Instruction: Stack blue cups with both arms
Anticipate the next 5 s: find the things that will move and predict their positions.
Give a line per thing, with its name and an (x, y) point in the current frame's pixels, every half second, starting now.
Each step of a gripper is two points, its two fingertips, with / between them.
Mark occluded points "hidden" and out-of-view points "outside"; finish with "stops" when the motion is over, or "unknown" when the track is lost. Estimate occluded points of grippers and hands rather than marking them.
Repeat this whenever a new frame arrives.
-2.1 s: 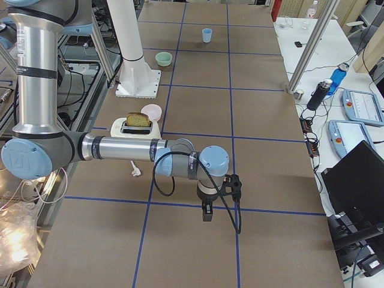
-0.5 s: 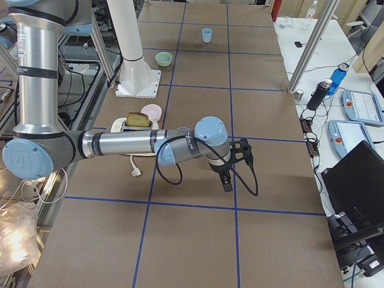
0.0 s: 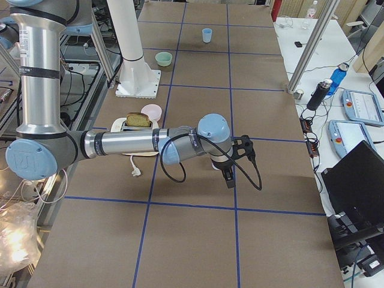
light blue cup: (207, 35) (207, 35) (207, 35) (207, 35) (210, 36) (212, 37) (215, 39) (213, 55) (211, 70) (208, 81) (206, 83)
robot's left gripper: outside (220, 6)/(218, 10) (213, 20)/(211, 25) (209, 27)/(207, 31) (208, 29)/(208, 29) (207, 28)/(207, 28) (217, 32)/(217, 32) (217, 50)/(217, 50) (211, 69)/(211, 69) (208, 75)/(208, 75) (207, 76)/(207, 76)
robot's right gripper: (225, 164)/(231, 184) (223, 164)/(230, 184) (221, 166)/(227, 187) (219, 168)/(225, 188) stops

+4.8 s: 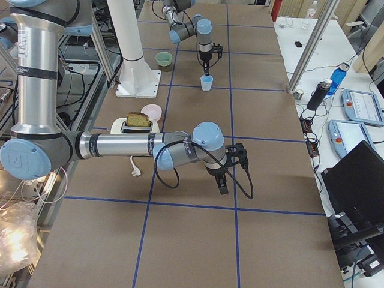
light blue cup: hidden hidden hidden hidden (219, 160) (219, 160) (219, 160) (221, 152) (225, 138) (229, 124) (226, 91)
robot's left gripper: (207, 76)/(207, 76) (210, 68)/(209, 73) (222, 39)/(219, 46) (232, 7)/(228, 14) outside outside outside outside outside outside outside
robot's right gripper: (219, 169)/(224, 190) (219, 169)/(225, 189) (225, 162)/(231, 182) (230, 150)/(238, 168) (227, 144)/(234, 161) (220, 152)/(227, 168) (217, 158)/(223, 172) (218, 163)/(222, 172) (222, 162)/(222, 162) (230, 133)/(231, 134) (228, 93)/(228, 94)

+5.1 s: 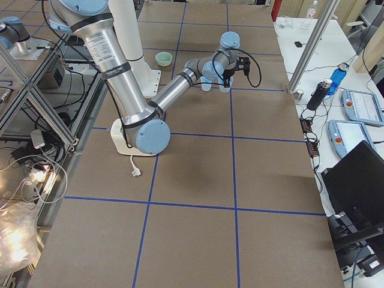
light blue cup: (225, 83) (212, 72) (207, 71) (206, 76) (206, 80) stops
robot's right gripper: (225, 86)/(225, 87) (209, 69)/(209, 70) (205, 73)/(205, 74) (205, 77)/(205, 77) (208, 76)/(208, 80) (223, 72)/(223, 82) (243, 98)/(247, 110) (241, 142)/(247, 158) (223, 176)/(224, 196) (216, 182)/(216, 203) (215, 183)/(215, 203)

